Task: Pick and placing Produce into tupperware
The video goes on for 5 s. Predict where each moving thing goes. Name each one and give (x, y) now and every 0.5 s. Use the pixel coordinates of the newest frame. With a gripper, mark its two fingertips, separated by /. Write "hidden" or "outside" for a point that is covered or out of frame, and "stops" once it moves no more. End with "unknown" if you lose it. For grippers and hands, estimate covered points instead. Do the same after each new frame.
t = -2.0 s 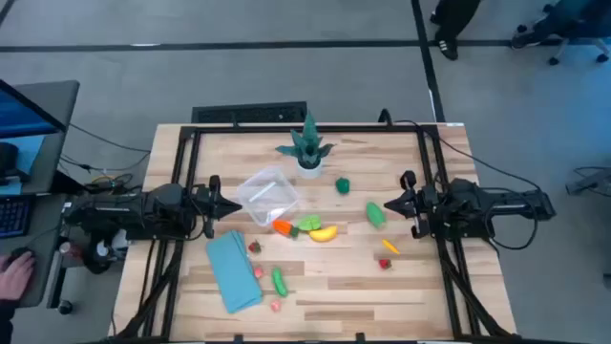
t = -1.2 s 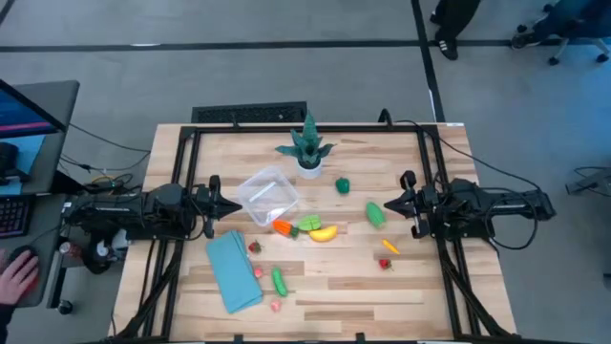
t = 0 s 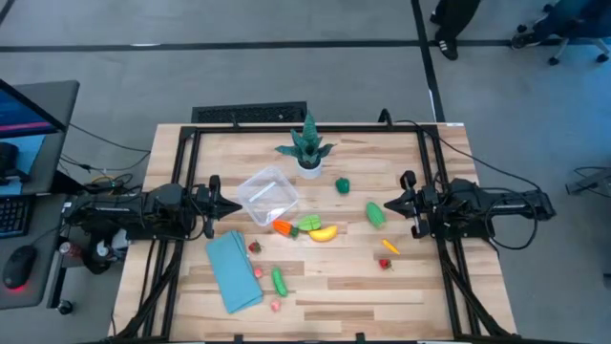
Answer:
robot's left gripper: (242, 208)/(242, 208) (242, 208)/(242, 208) (242, 208)/(242, 208) (242, 207)/(242, 207) (241, 204)/(241, 204) (241, 193)/(241, 193) (242, 195)/(242, 195) (239, 203)/(239, 203) (234, 211)/(234, 211) (233, 206)/(233, 206) (245, 214)/(245, 214)
robot's right gripper: (384, 205)/(384, 205) (384, 205)/(384, 205) (384, 205)/(384, 205) (384, 205)/(384, 205) (397, 195)/(397, 195) (403, 192)/(403, 192) (394, 193)/(394, 193) (397, 189)/(397, 189) (398, 194)/(398, 194) (396, 188)/(396, 188) (367, 205)/(367, 205)

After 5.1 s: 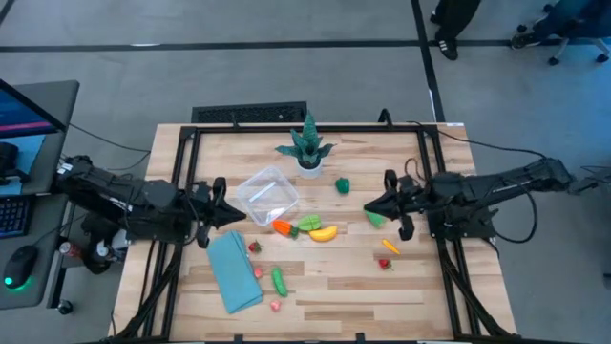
robot's left gripper: (247, 217)/(247, 217) (247, 250)/(247, 250) (238, 247)/(238, 247) (235, 235)/(235, 235) (240, 236)/(240, 240) (254, 239)/(254, 243) (250, 237)/(251, 245) (250, 237)/(251, 247) (251, 236)/(252, 246) (258, 246)/(258, 256) (257, 247)/(257, 256)
robot's right gripper: (363, 208)/(363, 208) (359, 235)/(359, 235) (362, 237)/(362, 237) (356, 221)/(356, 221) stops

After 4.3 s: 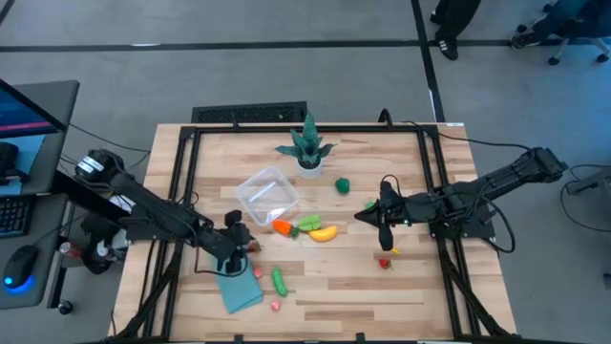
robot's left gripper: (255, 240)/(256, 250) (257, 247)/(258, 256) (255, 246)/(255, 255) (255, 246)/(255, 254) (264, 250)/(265, 259) (268, 237)/(269, 246) (265, 207)/(268, 216) (262, 192)/(265, 201) (267, 190)/(270, 197) (266, 184)/(268, 191) (264, 182)/(266, 190)

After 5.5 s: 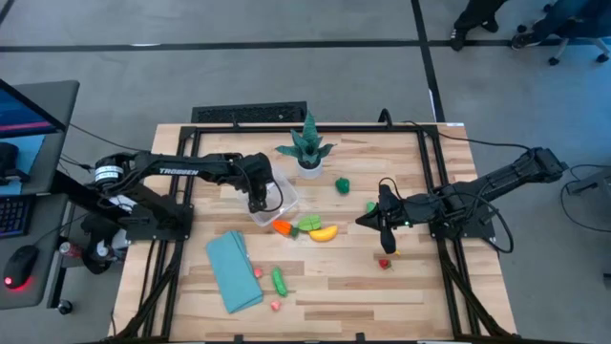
robot's left gripper: (264, 186)/(266, 193) (264, 184)/(266, 191) (264, 184)/(267, 192) (264, 183)/(267, 193) (257, 195)/(260, 207) (255, 191)/(258, 202) (241, 180)/(244, 191) stops
robot's right gripper: (356, 222)/(356, 222) (356, 221)/(356, 221) (356, 221)/(356, 221) (356, 221)/(356, 221) (360, 226)/(360, 226) (361, 220)/(361, 220) (376, 221)/(376, 221) (374, 214)/(379, 208) (378, 210)/(389, 204) (370, 215)/(381, 208) (370, 218)/(381, 210)

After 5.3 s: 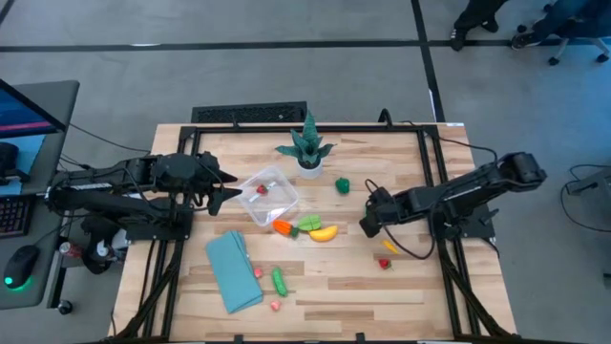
green toy bitter gourd: hidden hidden hidden (359, 210) (346, 206) (330, 203) (307, 203) (287, 201) (280, 194) (274, 187) (274, 188)
robot's left gripper: (238, 180)/(242, 191) (238, 179)/(242, 190) (238, 178)/(242, 189) (238, 178)/(242, 189) (238, 178)/(242, 189) (237, 175)/(242, 187) (236, 175)/(241, 187) (227, 175)/(232, 186) (210, 166)/(215, 177) stops
robot's right gripper: (369, 219)/(380, 212) (369, 220)/(380, 213) (366, 219)/(376, 212) (354, 216)/(361, 210) (341, 213)/(347, 206) (328, 212)/(332, 204) (309, 215)/(313, 206) (279, 210)/(284, 201) (268, 202)/(273, 194) (271, 194)/(278, 186) (272, 194)/(278, 185)

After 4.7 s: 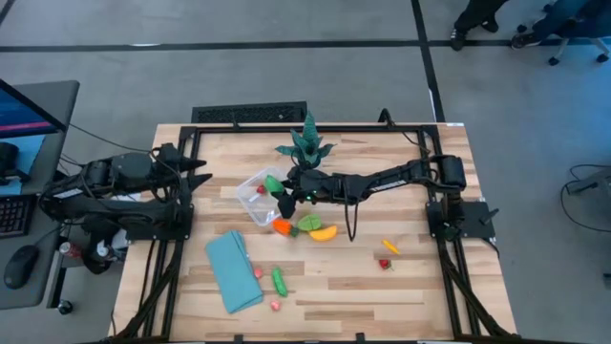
green toy bitter gourd: (275, 186) (273, 189) (271, 190) (272, 189) (268, 201) (257, 193) stops
robot's left gripper: (208, 163)/(214, 175) (208, 163)/(214, 174) (208, 163)/(214, 174) (208, 163)/(214, 174) (208, 163)/(214, 174) (208, 163)/(214, 174) (214, 173)/(219, 184) (228, 181)/(232, 192) (234, 188)/(236, 200) (243, 200)/(245, 212) (246, 230)/(246, 242)
robot's right gripper: (272, 193)/(278, 185) (268, 197)/(275, 188) (269, 196)/(276, 186) (269, 196)/(277, 187) (268, 199)/(276, 188) (267, 200)/(276, 188) (267, 214)/(273, 202) (274, 220)/(279, 205) (298, 221)/(302, 204) (330, 225)/(335, 208) (358, 222)/(367, 207)

